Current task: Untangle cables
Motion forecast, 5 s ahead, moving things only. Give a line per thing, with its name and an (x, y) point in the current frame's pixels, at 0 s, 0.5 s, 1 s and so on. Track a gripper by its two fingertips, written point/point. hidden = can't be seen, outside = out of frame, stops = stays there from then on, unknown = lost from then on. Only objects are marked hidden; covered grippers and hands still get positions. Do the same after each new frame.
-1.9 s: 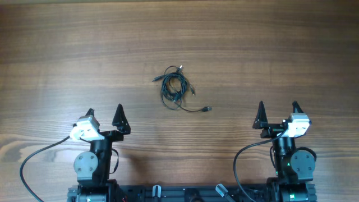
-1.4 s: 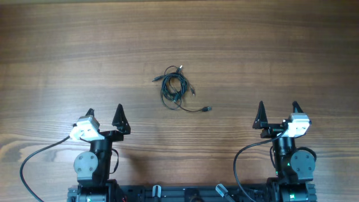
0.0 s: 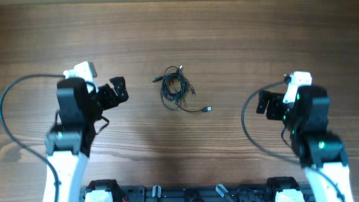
tangled black cables: (176, 89) (176, 89) (176, 89) (182, 92) (194, 96) (198, 97) (197, 99) (195, 99) (194, 100) (195, 99) (198, 99)
robot's left gripper: (96, 89)/(123, 80) (103, 66)/(130, 62) (155, 82)/(173, 84) (166, 85)/(172, 86) (190, 85)/(190, 85) (192, 88)/(193, 88) (196, 87)/(196, 87) (197, 88)/(197, 88) (196, 87)/(196, 87) (202, 82)/(202, 82) (178, 94)/(179, 94)
robot's right gripper: (261, 91)/(292, 93) (255, 87)/(286, 88) (255, 84)/(286, 86) (254, 85)/(284, 86) (226, 89)/(243, 91) (206, 93)/(213, 92) (211, 94)/(216, 94) (204, 96)/(213, 96) (205, 103)/(215, 104) (207, 99)/(215, 100) (202, 103)/(202, 103)

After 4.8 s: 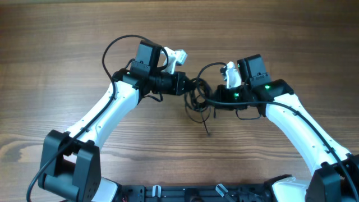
tangled black cables: (198, 98) (199, 100) (199, 102) (200, 104) (203, 102) (208, 104) (204, 105) (202, 102) (201, 101) (198, 103) (198, 103)
robot's left gripper: (195, 87)/(195, 87) (164, 96)/(164, 96) (185, 91)/(195, 94) (185, 89)/(197, 94) (196, 91)/(197, 91) (202, 98)/(202, 98) (194, 98)/(194, 98) (192, 94)/(192, 94) (178, 93)/(178, 93) (170, 96)/(182, 94) (168, 91)/(185, 91)
robot's right gripper: (208, 101)/(208, 102) (223, 85)/(223, 85) (221, 93)/(227, 94) (219, 97)/(227, 99) (218, 106)/(226, 108) (214, 105)/(221, 108) (229, 114)/(230, 115) (201, 108)/(209, 110) (235, 107)/(235, 107) (235, 96)/(246, 100) (232, 97)/(243, 101)

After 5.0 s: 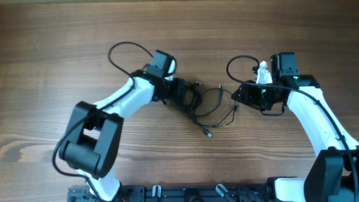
tangled black cables: (198, 103) (204, 103) (203, 105) (203, 108) (202, 110) (190, 109) (189, 110) (189, 110) (189, 110) (178, 105) (182, 104)
robot's left gripper: (168, 91)/(185, 91) (187, 95)/(188, 95) (200, 84)/(200, 84) (217, 85)/(217, 85) (160, 75)/(160, 75) (172, 81)/(182, 81) (200, 80)/(200, 80) (177, 81)/(187, 80) (194, 85)/(194, 85) (175, 76)/(175, 76) (192, 78)/(192, 78)
robot's right gripper: (232, 97)/(243, 101) (227, 96)/(237, 99) (208, 89)/(216, 90) (208, 83)/(209, 83) (254, 101)/(254, 101) (210, 86)/(210, 86) (204, 89)/(205, 89) (204, 88)/(204, 88) (210, 93)/(210, 93) (217, 82)/(226, 83) (198, 92)/(204, 89)

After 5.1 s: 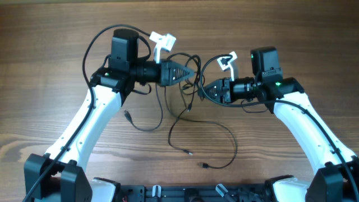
tangled black cables: (183, 104) (185, 101) (186, 103) (187, 105) (196, 106) (205, 107) (201, 110) (200, 107) (200, 107) (199, 109) (198, 111)
robot's left gripper: (193, 73)/(193, 73) (199, 73)/(199, 73) (170, 71)/(170, 71) (192, 78)/(192, 78) (193, 78)/(193, 78) (181, 74)/(185, 75) (189, 86)/(192, 87) (186, 92)/(191, 92) (185, 93)/(188, 93) (184, 91)/(184, 91) (180, 91)/(180, 91)
robot's right gripper: (199, 93)/(204, 91) (211, 90)/(211, 90) (254, 89)/(257, 90) (205, 88)/(215, 87) (236, 99)/(236, 99) (225, 90)/(225, 90) (217, 90)/(217, 90) (215, 81)/(215, 81) (215, 80)/(215, 80) (215, 81)/(216, 81) (218, 80)/(228, 82)

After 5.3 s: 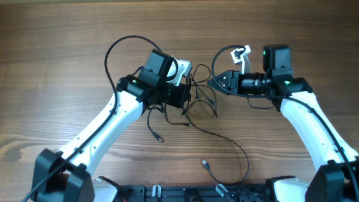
tangled black cables: (197, 112) (197, 114) (202, 110) (211, 102) (220, 95) (221, 99) (217, 110) (212, 107) (201, 100) (195, 92) (188, 80)
robot's left gripper: (190, 96)/(190, 96) (194, 98)/(194, 98) (201, 97)/(201, 97) (197, 100)/(197, 100) (174, 85)/(178, 87) (185, 75)/(200, 80) (195, 86)/(210, 96) (205, 85)/(205, 85) (200, 50)/(200, 50) (199, 35)/(199, 35) (122, 22)/(122, 22)
robot's right gripper: (208, 83)/(214, 83) (198, 86)/(201, 86) (197, 86)/(200, 87) (199, 84)/(200, 84) (244, 48)/(244, 48) (219, 60)/(219, 60) (201, 71)/(202, 71) (199, 70)/(200, 73) (202, 87)/(210, 92) (203, 85)/(211, 90) (240, 83)/(249, 90)

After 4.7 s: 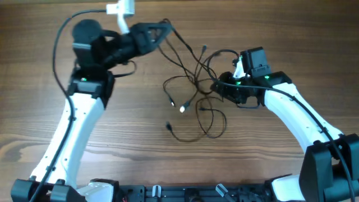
tangled black cables: (194, 88) (184, 84) (181, 88) (183, 85) (184, 86) (184, 87) (185, 88) (186, 89) (186, 87) (184, 90) (179, 100)
robot's left gripper: (172, 27)/(172, 27) (124, 30)/(124, 30) (174, 66)/(191, 69) (127, 83)/(154, 79) (136, 86)/(163, 84) (136, 86)/(163, 84) (137, 83)/(163, 80) (160, 66)/(182, 66) (179, 63)/(190, 64) (181, 62)/(181, 62) (129, 76)/(129, 76)
robot's right gripper: (212, 88)/(221, 93) (240, 81)/(249, 88) (237, 91)/(249, 99) (216, 73)/(230, 74) (201, 58)/(211, 60) (199, 63)/(199, 64) (230, 45)/(230, 45) (209, 68)/(209, 68) (207, 67)/(207, 67) (212, 65)/(212, 65) (318, 86)/(318, 86)

